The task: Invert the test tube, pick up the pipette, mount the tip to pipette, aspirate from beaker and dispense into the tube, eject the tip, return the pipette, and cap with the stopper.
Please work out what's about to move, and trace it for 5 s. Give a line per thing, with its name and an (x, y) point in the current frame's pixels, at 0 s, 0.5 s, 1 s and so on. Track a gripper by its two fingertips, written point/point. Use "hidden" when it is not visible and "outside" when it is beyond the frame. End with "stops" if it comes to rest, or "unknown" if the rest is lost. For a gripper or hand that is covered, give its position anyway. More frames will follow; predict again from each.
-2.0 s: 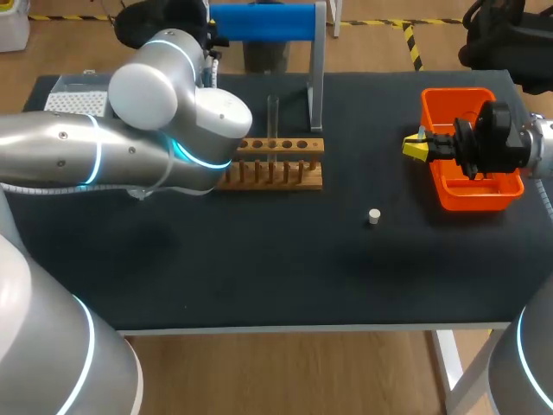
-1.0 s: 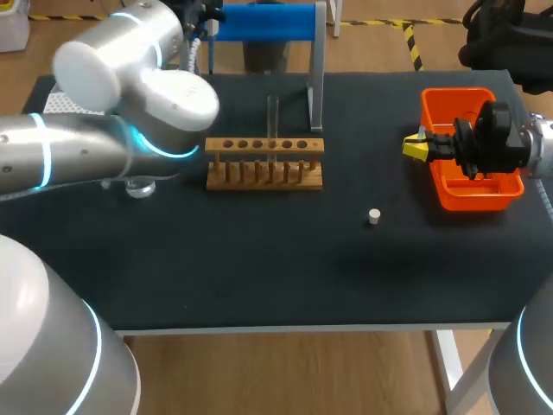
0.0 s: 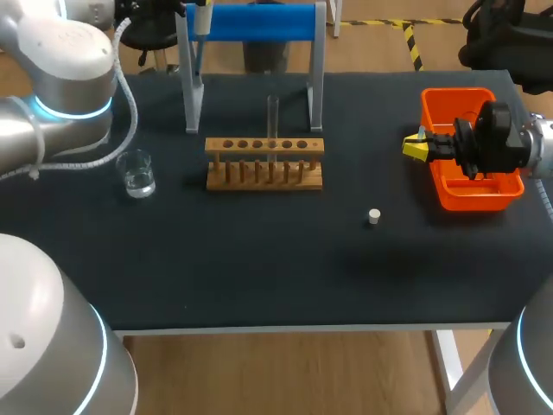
white and blue pipette: (202, 16) (216, 19) (247, 23) (268, 29) (276, 31) (282, 29) (288, 28) stops
robot's left gripper: outside outside outside/(262, 3) outside/(282, 6) outside/(288, 5) outside/(294, 2) outside/(303, 2) stops

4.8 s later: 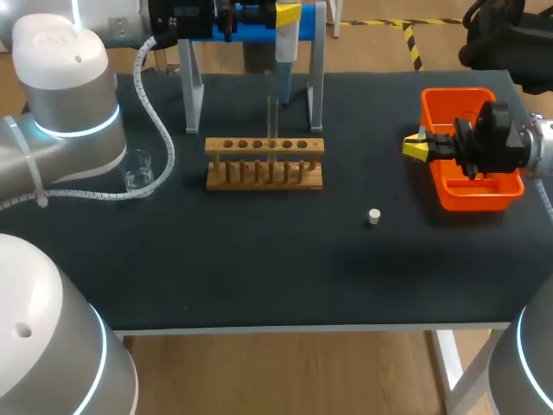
translucent blue pipette tip: (419, 143) (393, 141) (357, 139) (326, 136) (304, 135) (291, 133) (285, 131) (283, 129) (283, 127) (283, 124) (283, 122)
robot's right gripper: (401, 147)/(400, 145) (379, 143)/(379, 141) (336, 144)/(336, 142) (309, 140)/(309, 137) (285, 137)/(285, 135) (274, 137)/(274, 135) (267, 136)/(267, 134) (267, 133)/(267, 131) (267, 130)/(266, 128) (266, 127)/(266, 125) (267, 125)/(266, 123)

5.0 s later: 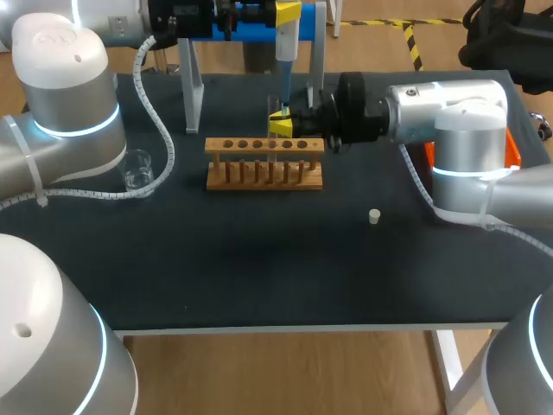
white and blue pipette: (287, 30) (287, 31) (288, 31) (288, 28) (287, 24) (287, 27) (287, 31) (287, 31) (287, 31) (256, 37) (194, 50)
translucent blue pipette tip: (283, 122) (285, 122) (286, 122) (285, 118) (284, 113) (283, 115) (283, 118) (283, 118) (283, 118) (255, 121) (201, 128)
robot's left gripper: outside/(301, 5) outside/(301, 5) outside/(301, 6) outside/(301, 4) outside outside/(301, 6) outside/(301, 6) outside/(301, 6) outside/(301, 6) outside/(279, 7) (197, 19)/(202, 28)
robot's right gripper: (267, 125)/(266, 123) (268, 126)/(268, 124) (269, 126)/(269, 123) (268, 120)/(268, 118) (267, 114)/(266, 112) (268, 120)/(266, 109) (291, 145)/(285, 112) (312, 157)/(305, 123) stops

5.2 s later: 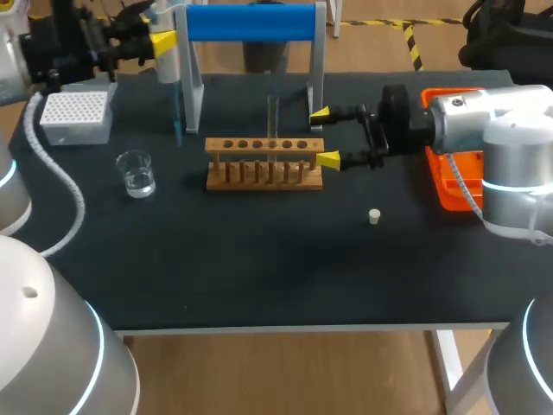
white and blue pipette: (167, 56) (144, 55) (120, 54) (115, 55) stops
translucent blue pipette tip: (178, 131) (158, 128) (137, 124) (132, 125) stops
robot's left gripper: (170, 23)/(175, 32) (126, 24)/(131, 34) (116, 22)/(121, 31) stops
robot's right gripper: (313, 157)/(306, 123) (313, 157)/(306, 123) (313, 157)/(306, 123) (313, 157)/(306, 123) (313, 157)/(306, 123) (293, 166)/(285, 129) (233, 180)/(233, 142) (201, 187)/(211, 150) (185, 182)/(200, 147) (179, 188)/(195, 153) (175, 194)/(192, 160)

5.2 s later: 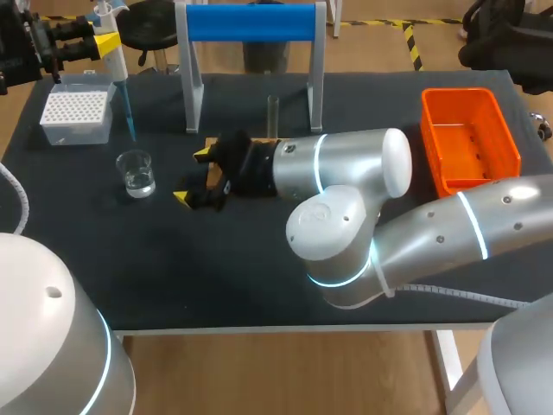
white and blue pipette: (114, 56) (114, 56) (118, 59) (120, 73) (121, 88) (121, 98) (120, 107) (122, 111) (121, 114) stops
translucent blue pipette tip: (131, 127) (131, 127) (134, 126) (135, 136) (135, 148) (136, 155) (136, 162) (136, 165) stops
robot's left gripper: (114, 24)/(118, 33) (114, 24)/(118, 33) (118, 26)/(122, 36) (122, 41)/(126, 51) (122, 57)/(126, 67) (122, 69)/(126, 79) (121, 79)/(126, 88) (123, 84)/(127, 93) (122, 86)/(126, 95) stops

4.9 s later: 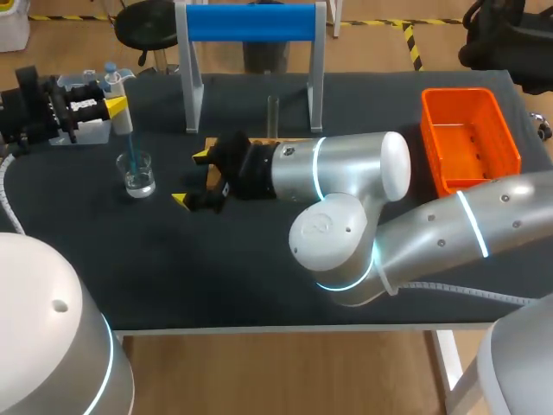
robot's right gripper: (173, 197)/(191, 163) (173, 197)/(191, 163) (173, 197)/(191, 163) (173, 197)/(191, 163) (173, 197)/(191, 163) (167, 189)/(184, 154) (170, 152)/(185, 116) (178, 127)/(182, 105) (174, 95)/(174, 95) (149, 75)/(149, 75) (123, 62)/(123, 62)

